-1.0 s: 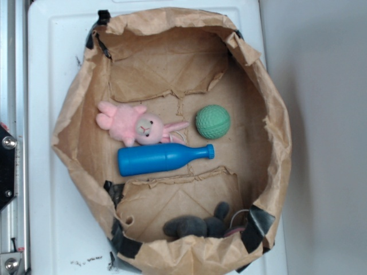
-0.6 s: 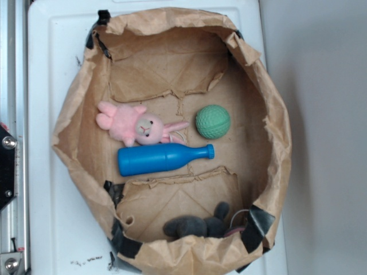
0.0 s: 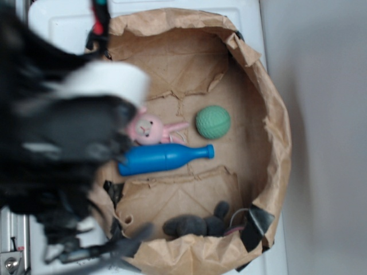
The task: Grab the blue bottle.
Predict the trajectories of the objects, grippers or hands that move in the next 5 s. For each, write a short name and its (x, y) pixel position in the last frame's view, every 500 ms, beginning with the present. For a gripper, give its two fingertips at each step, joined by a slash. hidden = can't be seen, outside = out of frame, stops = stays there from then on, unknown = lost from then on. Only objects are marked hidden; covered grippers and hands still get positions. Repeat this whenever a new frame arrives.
blue plastic bottle: (162, 158) (162, 158) (162, 158) (162, 158) (162, 158) hidden hidden (163, 164) (171, 168) hidden hidden
black robot gripper: (95, 135)/(89, 180) (93, 112)/(93, 160) (103, 117)/(102, 165) (122, 132)/(120, 178) (146, 148)/(146, 196) (161, 139)/(159, 188) (164, 134)/(163, 180) (165, 145)/(160, 183) (177, 153)/(169, 184) (182, 156)/(174, 187) (185, 158)/(177, 189)

